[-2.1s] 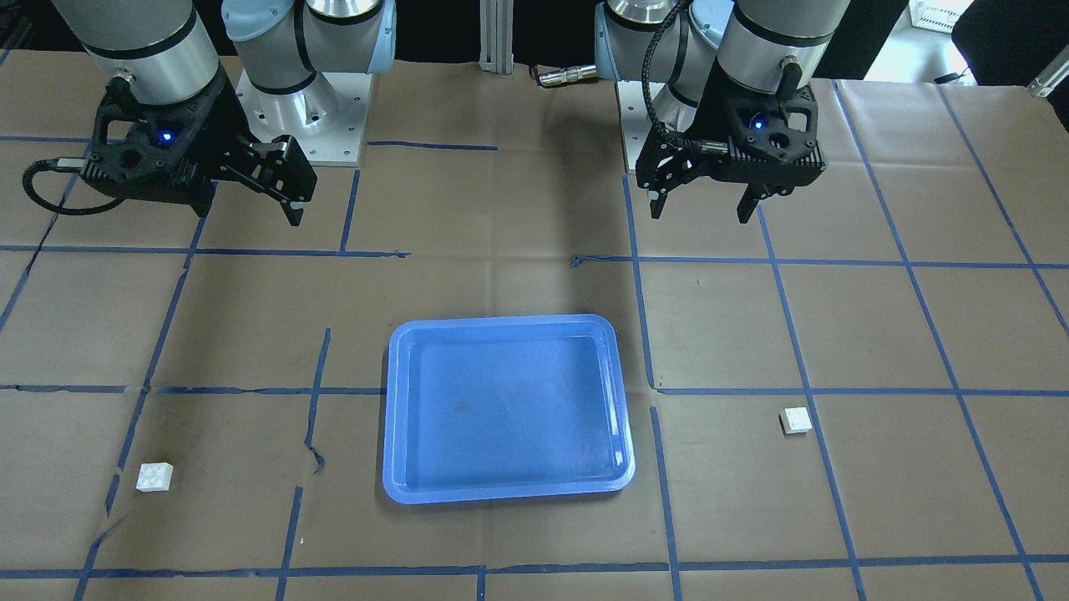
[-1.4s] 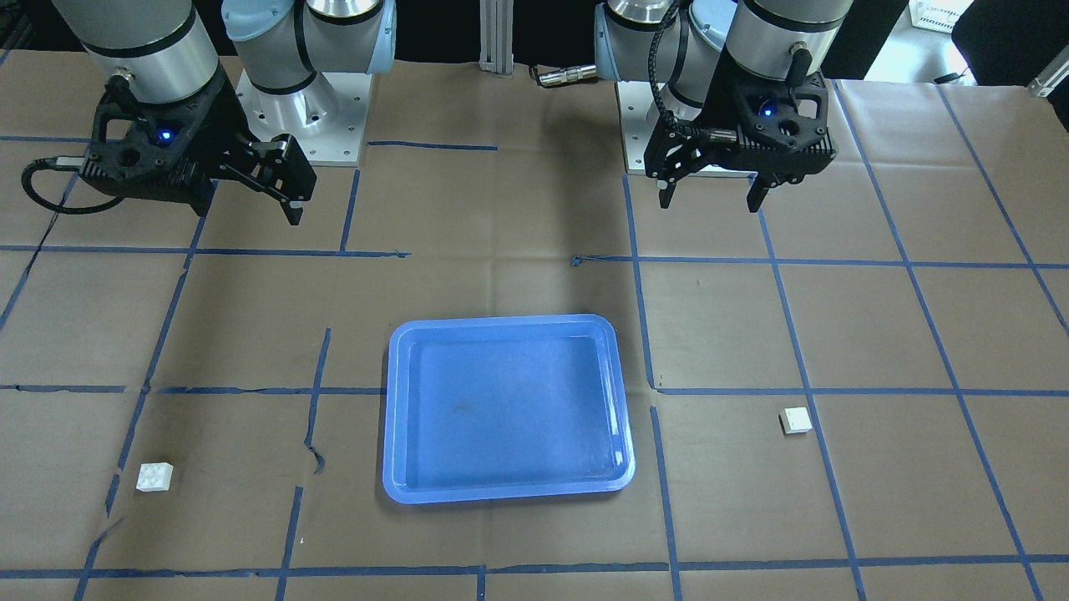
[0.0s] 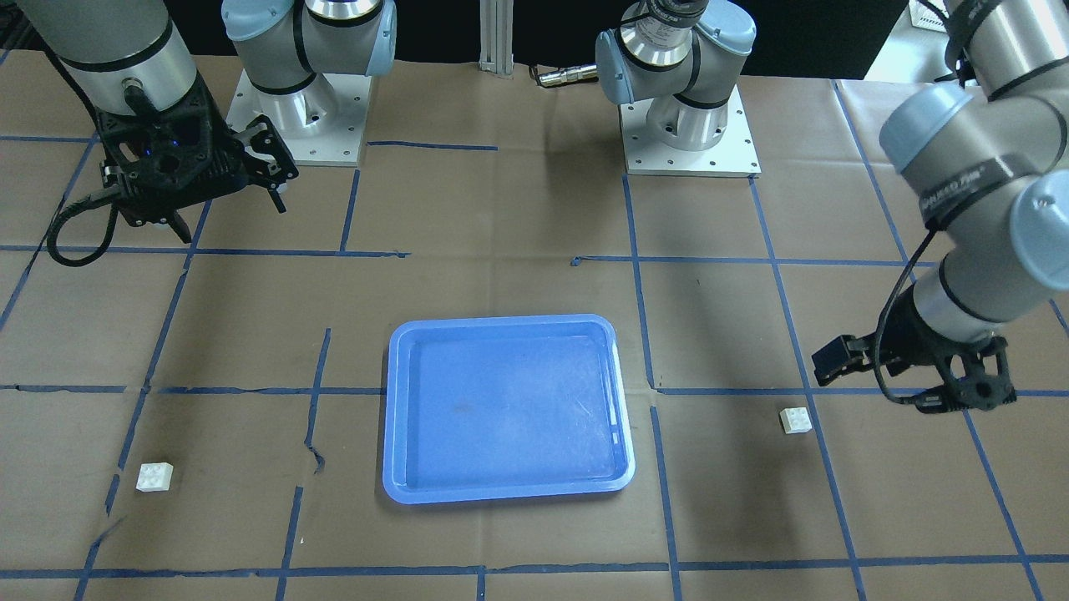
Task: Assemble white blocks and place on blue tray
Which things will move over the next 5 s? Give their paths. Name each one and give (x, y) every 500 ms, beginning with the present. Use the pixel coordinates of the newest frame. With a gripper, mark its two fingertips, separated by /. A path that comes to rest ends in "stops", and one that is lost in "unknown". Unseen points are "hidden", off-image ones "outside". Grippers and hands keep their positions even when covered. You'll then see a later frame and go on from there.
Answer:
small white block: (795, 421) (795, 421) hidden hidden hidden hidden (657, 408) (570, 388) (548, 389) (529, 391) (521, 394)
robot's left gripper: (882, 381)/(819, 390) (860, 416)/(801, 425) (834, 425)/(779, 433) (823, 420)/(775, 426) (806, 424)/(785, 426) (740, 426)/(716, 420) (634, 416)/(618, 398) (564, 396)/(557, 375) (536, 393)/(532, 373) (518, 402)/(513, 372) (532, 388)/(521, 332)
robot's right gripper: (277, 208)/(192, 237) (200, 214)/(137, 274) (138, 268)/(102, 340) (120, 344)/(91, 419) (131, 398)/(108, 468) (153, 420)/(136, 485) (159, 431)/(142, 495) (164, 444)/(147, 498) (163, 453)/(150, 494) (156, 467)/(148, 492) (147, 461)/(138, 487)

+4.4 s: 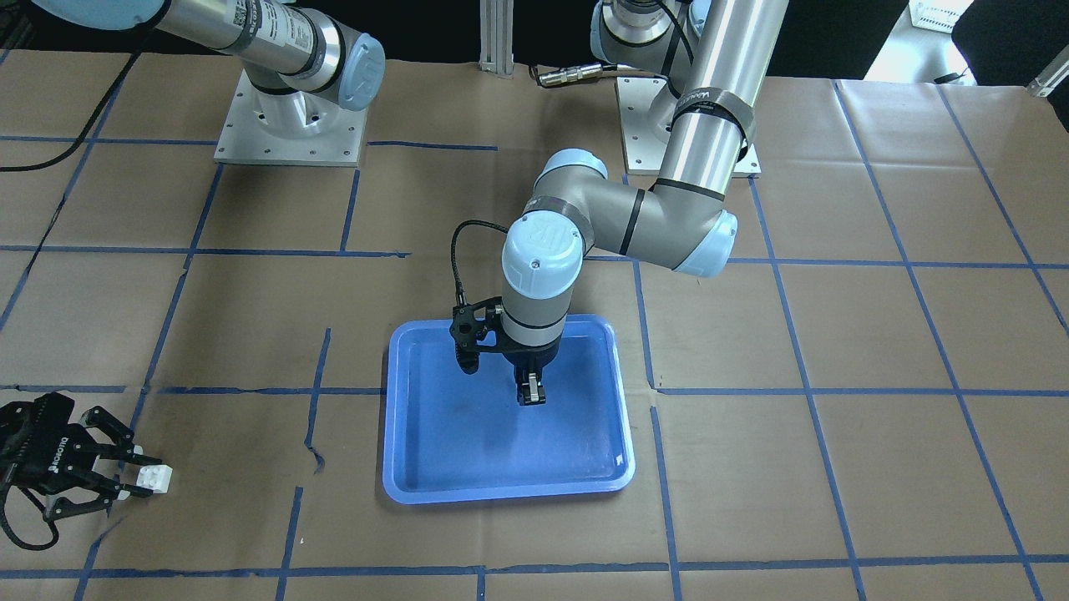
small white block: (154, 477) (141, 474) (218, 450) (299, 426) (379, 402) (435, 402) (481, 403) (487, 398) (494, 392) stops
robot's left gripper: (518, 400)/(515, 374) (528, 393)/(518, 338) (604, 314)/(575, 258) (698, 243)/(648, 195) (740, 229)/(670, 199) (754, 216)/(676, 205) (754, 209)/(675, 204) stops
robot's right gripper: (157, 467)/(149, 492) (146, 463)/(137, 489) (191, 427)/(184, 454) (306, 388)/(303, 414) (410, 384)/(407, 409) (469, 380)/(466, 403) (485, 391)/(481, 413) (494, 382)/(491, 404) (500, 378)/(498, 399) stops

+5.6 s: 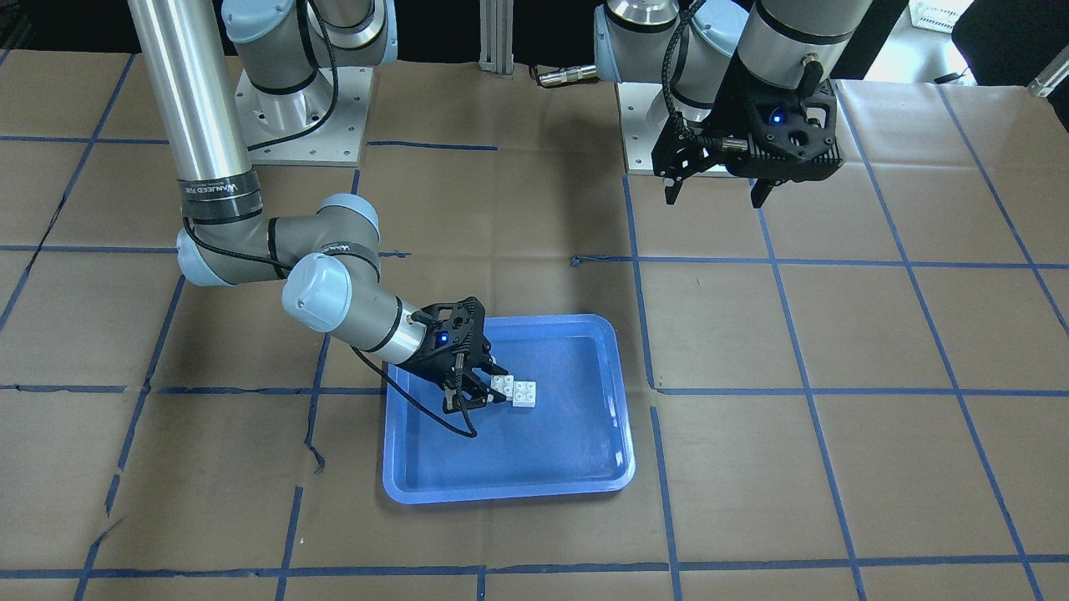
robot's right gripper: (504, 377)/(502, 397) (505, 379)/(502, 399) (505, 380)/(502, 401) (505, 380)/(502, 401) (505, 380)/(502, 401) (505, 378)/(502, 404) (504, 374)/(500, 408) (499, 365)/(488, 420) (475, 368)/(454, 425) (429, 352)/(393, 409) (374, 321)/(314, 369)

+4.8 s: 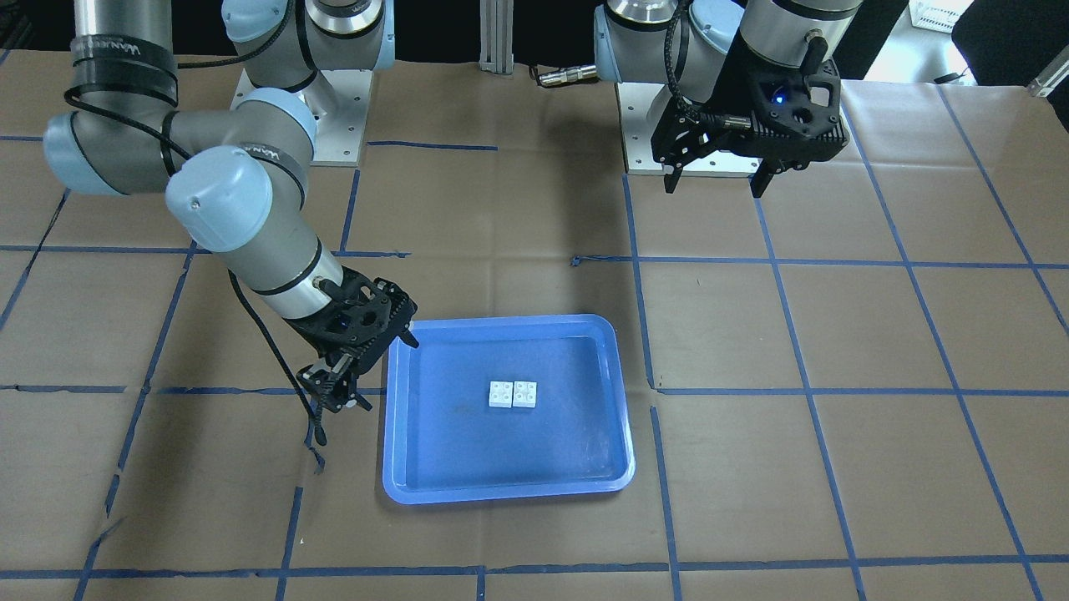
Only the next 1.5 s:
robot's right gripper: (398, 340)/(349, 394) (335, 285)/(260, 316) (281, 208)/(194, 214) (283, 184)/(195, 183)

